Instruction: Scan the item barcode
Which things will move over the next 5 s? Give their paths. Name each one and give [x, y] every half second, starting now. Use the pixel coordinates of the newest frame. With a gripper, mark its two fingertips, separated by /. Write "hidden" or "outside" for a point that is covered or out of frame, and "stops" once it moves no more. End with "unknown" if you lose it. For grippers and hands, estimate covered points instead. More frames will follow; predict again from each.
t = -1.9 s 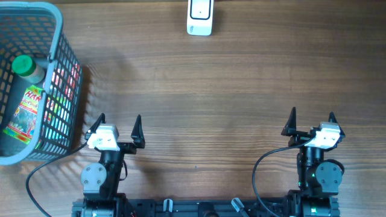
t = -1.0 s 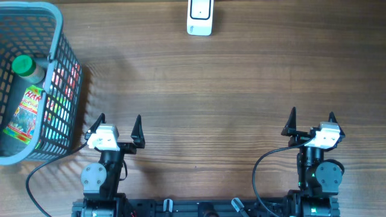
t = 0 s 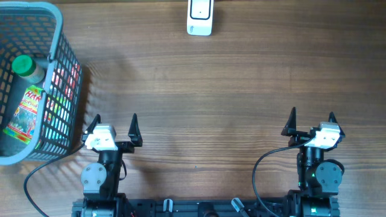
robot's left gripper: [102, 114]/[134, 114] [115, 113]/[144, 117] [121, 103]/[151, 116] [110, 67]/[143, 72] outside/[8, 48] outside/[20, 46] [14, 65]/[38, 46] [16, 79]/[38, 60] [22, 76]/[39, 61] outside/[13, 45] outside

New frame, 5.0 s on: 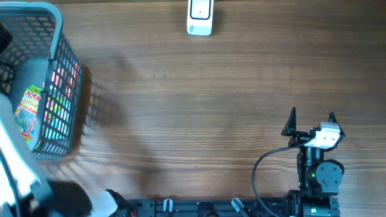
small jar with green lid: hidden [125, 17] [192, 65] [227, 94] hidden hidden hidden [217, 101] [220, 96] stops
robot's left gripper: outside [125, 22]/[142, 16] [208, 81]/[225, 85] [225, 93]/[238, 102] [209, 122]/[226, 102] [225, 93]/[259, 93] [200, 81]/[220, 103] [209, 95]/[220, 110] [216, 89]/[235, 94] [171, 65]/[208, 69] [2, 102]/[9, 66]

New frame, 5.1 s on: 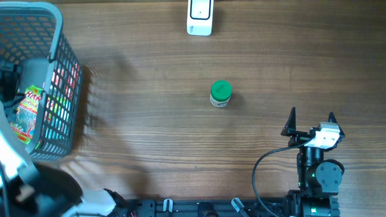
green Haribo candy bag: [31, 115] [33, 116] [36, 109] [38, 92] [43, 90] [43, 90] [43, 89] [43, 80] [42, 77] stops
robot's left gripper: [13, 106]/[19, 72] [33, 114]/[40, 87] [38, 110]/[38, 110] outside [37, 94]/[62, 75] [36, 95]/[63, 78] [33, 90]/[64, 81] [39, 98]/[69, 92] [51, 92]/[51, 92] outside/[27, 49] [35, 92]/[62, 79]

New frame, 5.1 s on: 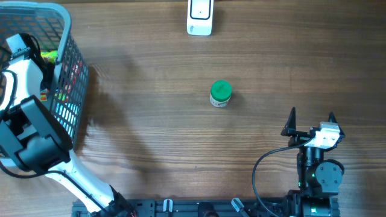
green Haribo candy bag: [42, 77] [29, 57] [44, 41] [165, 93] [178, 102] [180, 103] stops
light teal wipes packet: [63, 122] [63, 122] [63, 122] [63, 122] [63, 122] [63, 122] [63, 121] [63, 121] [65, 122] [55, 87] [114, 53]
red Nescafe stick sachet: [71, 82] [71, 82] [71, 82] [71, 82] [71, 82] [71, 82] [71, 82] [72, 83] [72, 87] [75, 87] [77, 87]
robot's left gripper: [36, 93]/[62, 79] [45, 81]/[45, 81] [30, 36]/[30, 36] [171, 109]/[171, 109] [156, 89]/[175, 88] [182, 107]/[182, 107] [20, 67]/[51, 39] [49, 139]/[51, 108] [64, 154]/[65, 125] [48, 103]/[48, 103] [116, 48]/[116, 48]

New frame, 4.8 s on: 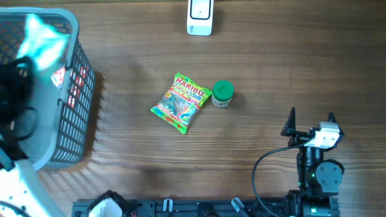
light teal wipes packet: [42, 45] [256, 68] [252, 105] stops
small red and white pack: [62, 77] [62, 77] [62, 77] [62, 77] [62, 77] [62, 77] [62, 77] hidden hidden [126, 40] [138, 58]
robot's left gripper: [29, 59]/[29, 59] [247, 66]/[247, 66] [246, 102]/[246, 102] [240, 86]/[270, 81] [26, 72]/[44, 36] [55, 101]/[63, 80] [63, 86]/[63, 86] [56, 93]/[68, 71] [63, 82]/[63, 82] [121, 46]/[121, 46] [155, 98]/[158, 94]

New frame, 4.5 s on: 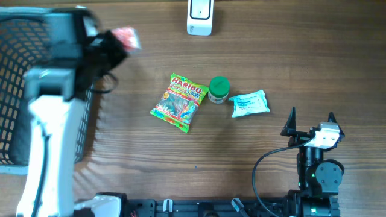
small red and white pack: [126, 40] [138, 58] [150, 76] [157, 89] [157, 89] [157, 89] [157, 89] hidden [157, 89] stops
red Nescafe stick sachet: hidden hidden hidden [79, 89] [79, 90] [76, 91] [61, 45] [245, 71] [275, 96] [277, 101] [277, 102]
robot's left gripper: [121, 46]/[121, 46] [155, 98]/[158, 94] [50, 69]/[66, 36] [34, 102]/[55, 83] [54, 78]/[83, 85] [74, 89]/[74, 89] [27, 25]/[27, 25] [261, 78]/[261, 78] [277, 92]/[285, 95] [245, 31]/[276, 40] [229, 30]/[263, 38]

